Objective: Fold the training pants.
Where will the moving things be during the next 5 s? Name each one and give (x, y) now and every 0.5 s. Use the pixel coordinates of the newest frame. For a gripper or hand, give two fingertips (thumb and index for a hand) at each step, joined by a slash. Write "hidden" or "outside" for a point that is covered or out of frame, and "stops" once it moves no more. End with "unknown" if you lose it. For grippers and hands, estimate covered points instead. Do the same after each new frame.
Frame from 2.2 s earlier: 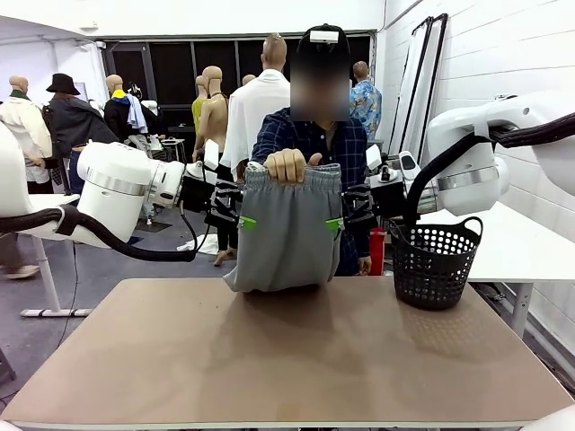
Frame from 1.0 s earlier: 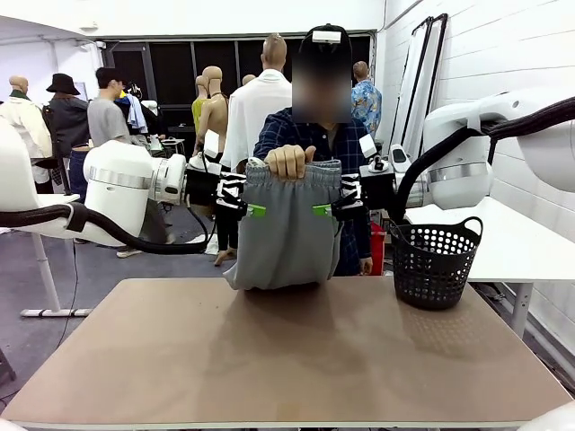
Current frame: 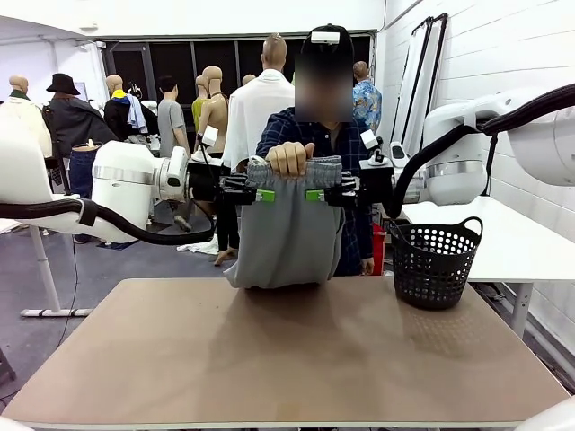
gray training pants: (288, 223) (288, 224) (287, 230) (287, 236) stops
hand on the left: (313, 145)/(302, 174) (314, 145)/(300, 176) (317, 152)/(298, 182) (315, 157)/(296, 175) (311, 145)/(292, 131) (283, 158)/(267, 148) (248, 256)/(240, 272) outside (251, 251)/(246, 268) outside outside
hand on the right: (363, 271)/(367, 275) (363, 272)/(367, 276) (362, 272)/(367, 275) (364, 269)/(368, 274) (367, 268)/(370, 274) (365, 271)/(371, 276) (339, 268)/(341, 277) outside outside outside outside
robot's left gripper: (274, 197)/(275, 189) (272, 194)/(272, 193) (272, 201)/(272, 200) (270, 206)/(270, 206) stops
robot's right gripper: (307, 188)/(307, 195) (306, 192)/(306, 192) (305, 200)/(306, 200) (305, 206)/(305, 206) stops

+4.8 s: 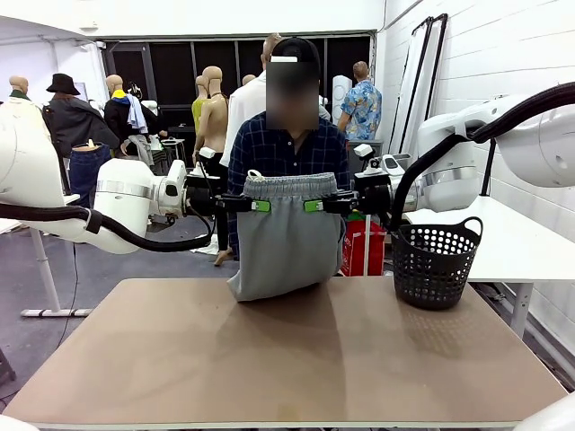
hand on the left: outside outside (253, 246)/(250, 260) outside outside (266, 166)/(261, 162) outside (261, 183)/(260, 189) (261, 184)/(261, 191) (261, 183)/(261, 189) (262, 175)/(265, 180)

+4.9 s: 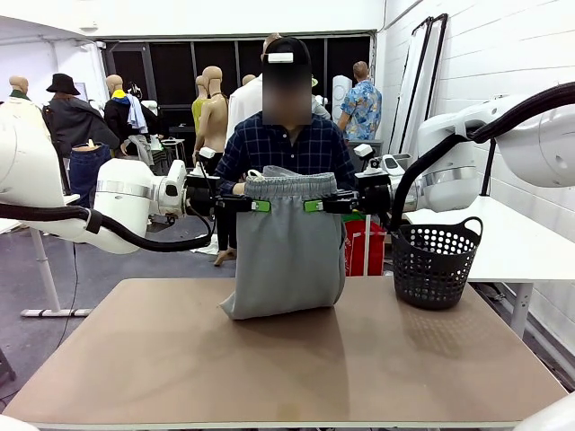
gray training pants: (287, 244) (288, 241) (289, 241) (289, 239) (289, 243) (289, 247) (289, 250) (289, 254) stops
hand on the left: (261, 181)/(261, 188) (262, 169)/(266, 175) (264, 166)/(268, 170) (269, 160)/(274, 160) (261, 164)/(263, 163) (258, 167)/(255, 165) (271, 164)/(263, 162) (284, 162)/(272, 158) (296, 165)/(286, 166) (302, 173)/(300, 185) (304, 176)/(298, 192)
hand on the right: outside (314, 167)/(307, 171) (318, 163)/(315, 167) (320, 157)/(316, 159) (315, 162)/(313, 167) (310, 167)/(311, 174) (307, 168)/(309, 179) (304, 169)/(308, 185) (302, 169)/(308, 188) (303, 169)/(308, 188) (308, 173)/(311, 192)

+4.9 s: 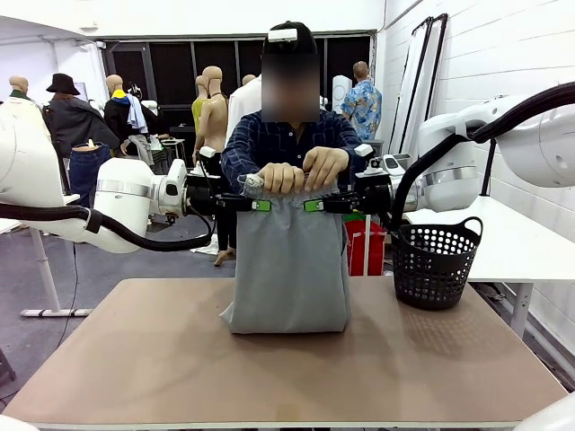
hand on the right: (305, 169)/(307, 189) (323, 189)/(324, 204) (340, 210)/(340, 219) (345, 215)/(344, 224) outside outside outside (354, 271)/(358, 276) stops
robot's left gripper: (270, 206)/(270, 206) (270, 206)/(270, 206) (270, 206)/(270, 205) (270, 206)/(270, 205) (270, 206)/(270, 205) (270, 206)/(270, 205) (271, 206)/(271, 206) (269, 210)/(272, 208) (264, 211)/(270, 206) (259, 210)/(266, 204) (252, 209)/(258, 203)
robot's right gripper: (305, 206)/(305, 206) (305, 206)/(305, 206) (305, 206)/(305, 206) (305, 206)/(305, 206) (305, 206)/(305, 206) (305, 206)/(305, 206) (305, 205)/(305, 206) (305, 206)/(305, 208) (307, 206)/(310, 211) (309, 205)/(313, 211) (316, 202)/(319, 208)

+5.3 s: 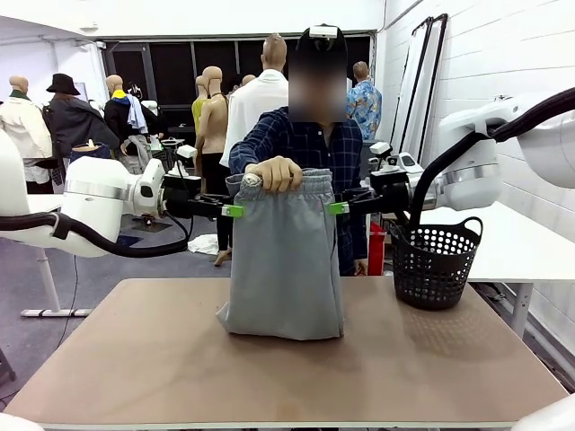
robot's left gripper: (242, 213)/(248, 206) (232, 215)/(234, 206) (229, 209)/(228, 200) (232, 212)/(231, 199) (237, 212)/(238, 198) (238, 212)/(238, 198) (243, 208)/(240, 193) (248, 211)/(245, 195) (253, 207)/(249, 192) stops
robot's right gripper: (326, 202)/(330, 209) (343, 200)/(345, 208) (342, 198)/(342, 206) (339, 199)/(338, 207) (337, 198)/(335, 206) (335, 199)/(331, 207) (336, 198)/(331, 206) (337, 198)/(331, 207) (333, 198)/(328, 207) (328, 201)/(324, 209) (325, 202)/(324, 209)

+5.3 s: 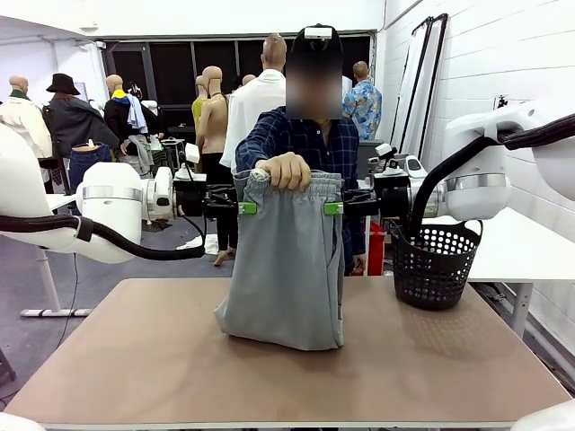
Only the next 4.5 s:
hand on the left: (309, 172)/(304, 189) (309, 171)/(306, 188) (309, 169)/(309, 186) (309, 168)/(308, 185) (308, 167)/(306, 184) (307, 166)/(303, 183) (307, 166)/(303, 183) (306, 165)/(302, 182) (306, 161)/(301, 178) (306, 160)/(302, 177)
robot's left gripper: (256, 208)/(253, 193) (258, 208)/(256, 194) (260, 214)/(262, 197) (260, 213)/(263, 197) (264, 207)/(267, 194) (269, 203)/(273, 192) (273, 208)/(276, 199) (278, 204)/(279, 197) (280, 198)/(280, 194) (280, 193)/(280, 192)
robot's right gripper: (326, 201)/(324, 208) (318, 206)/(316, 213) (314, 203)/(312, 211) (314, 198)/(310, 209) (305, 196)/(303, 207) (302, 198)/(301, 207) (307, 197)/(304, 205) (307, 196)/(305, 203) (305, 191)/(304, 195) (303, 195)/(303, 196)

